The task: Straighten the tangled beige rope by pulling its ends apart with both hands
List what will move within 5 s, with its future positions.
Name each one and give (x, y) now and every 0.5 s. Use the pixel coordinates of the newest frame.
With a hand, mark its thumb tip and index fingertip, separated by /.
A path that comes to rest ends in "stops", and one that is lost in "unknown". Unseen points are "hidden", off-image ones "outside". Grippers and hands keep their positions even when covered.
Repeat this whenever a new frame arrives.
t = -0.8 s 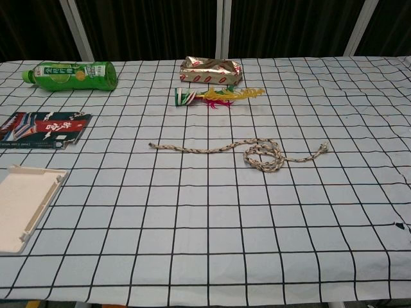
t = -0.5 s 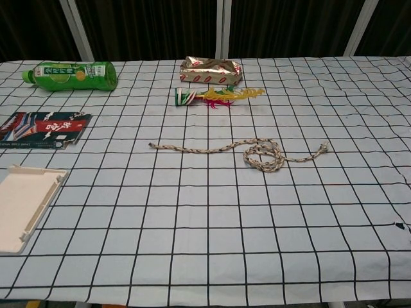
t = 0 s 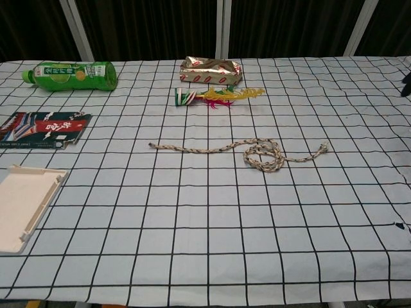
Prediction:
beige braided rope: (252, 151) (252, 151) (252, 151) (252, 151) (252, 151) (252, 151) (252, 151) (252, 150) (251, 146) (250, 142) (249, 142)
left robot hand: outside outside outside outside outside outside outside outside (112, 133)/(130, 116) (157, 143)/(170, 128) (164, 148)/(171, 134)
right robot hand: (410, 116)/(403, 95) (351, 141)/(344, 129) (322, 155)/(310, 146) (317, 159)/(305, 151) (314, 159)/(305, 154) (313, 160)/(305, 154) (312, 159)/(306, 154) (311, 151)/(307, 149) (309, 137)/(304, 135) (307, 127)/(302, 125) (305, 126)/(300, 125)

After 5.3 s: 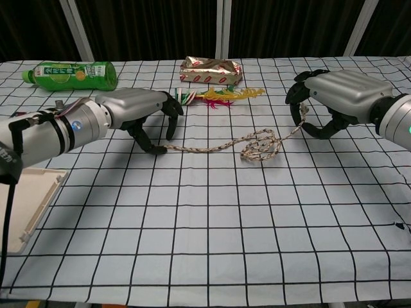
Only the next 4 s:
beige braided rope: (248, 142) (248, 142) (249, 142) (247, 136) (246, 133) (248, 136) (249, 144) stops
left robot hand: (165, 150)/(168, 138) (168, 150)/(170, 144) (168, 150)/(168, 145) (124, 137)/(123, 131) (88, 132)/(86, 126) (76, 135)/(75, 128) (75, 137)/(77, 126) (70, 137)/(84, 107) outside
right robot hand: (304, 126)/(299, 124) (304, 128)/(299, 126) (304, 128)/(299, 126) (358, 112)/(353, 110) outside outside outside outside outside

